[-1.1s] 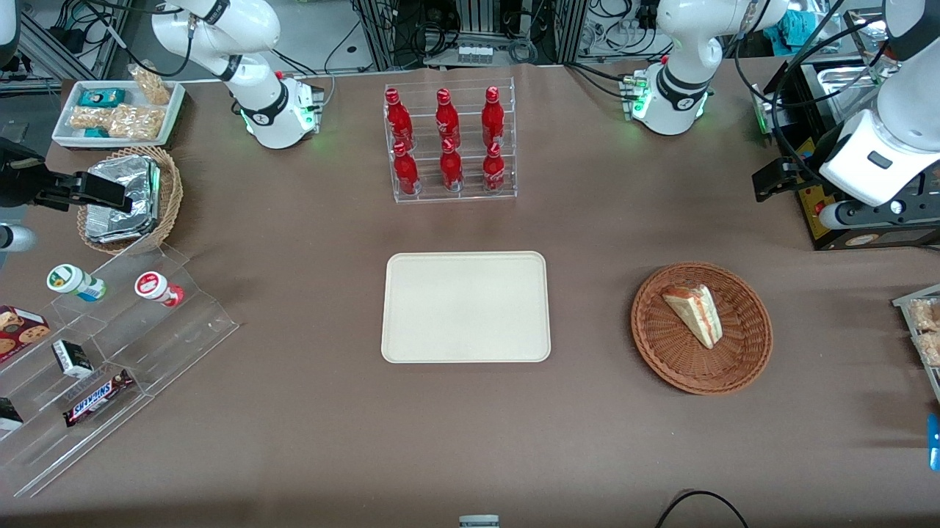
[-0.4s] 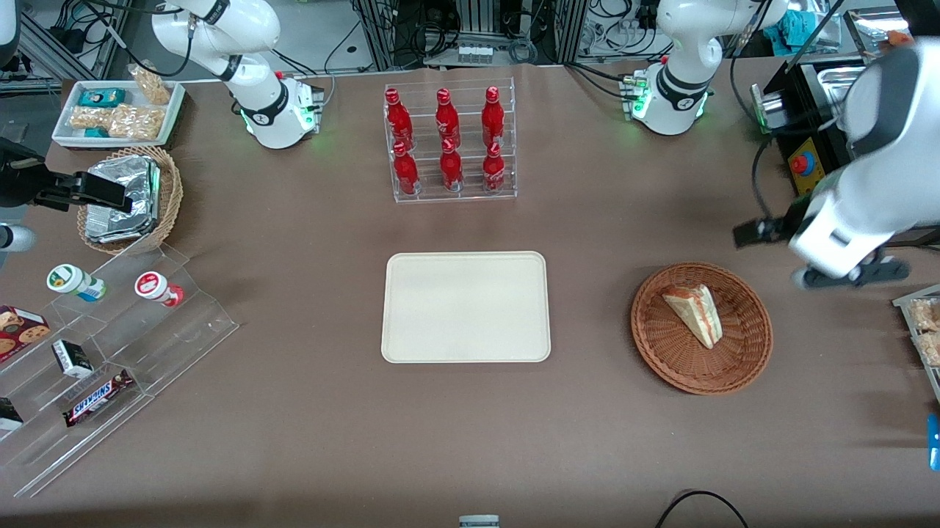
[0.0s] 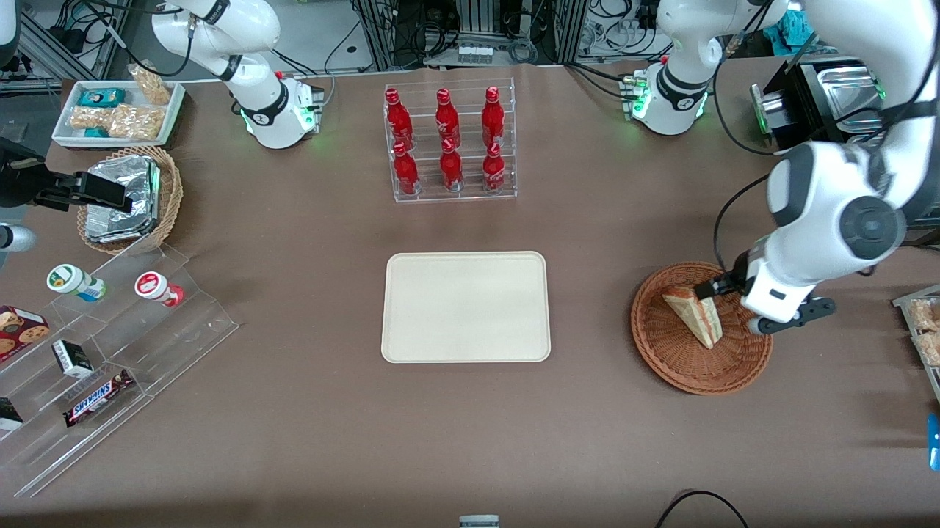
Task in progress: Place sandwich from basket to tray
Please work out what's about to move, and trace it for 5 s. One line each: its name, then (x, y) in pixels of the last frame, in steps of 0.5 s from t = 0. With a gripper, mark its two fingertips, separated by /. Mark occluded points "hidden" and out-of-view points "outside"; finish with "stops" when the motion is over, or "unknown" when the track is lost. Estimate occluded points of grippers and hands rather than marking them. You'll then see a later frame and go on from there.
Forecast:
triangular sandwich: (695, 312) (695, 312) (695, 313) (689, 316) (590, 310) (487, 293) (481, 293) stops
gripper: (702, 293)/(745, 279) (679, 313)/(711, 293) (682, 313)/(709, 293) (690, 310)/(698, 304) (580, 282)/(586, 281) (482, 276)/(488, 275) (468, 282)/(490, 280) (489, 292)/(530, 283) (590, 287)/(634, 278) (746, 245)/(795, 240) (779, 225)/(835, 220)

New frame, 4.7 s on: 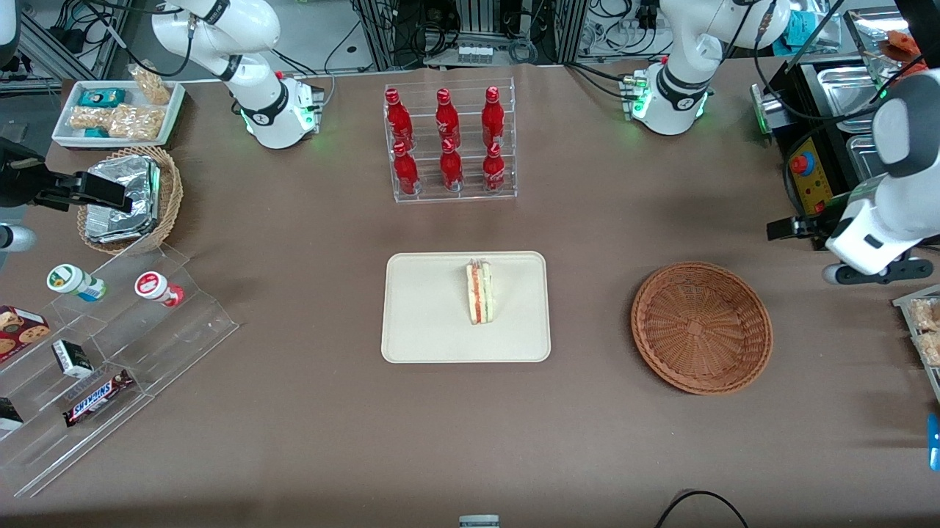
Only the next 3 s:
gripper: (770, 235)/(822, 229) (794, 224)/(850, 218) (803, 205)/(865, 199) (780, 203)/(841, 194) stops

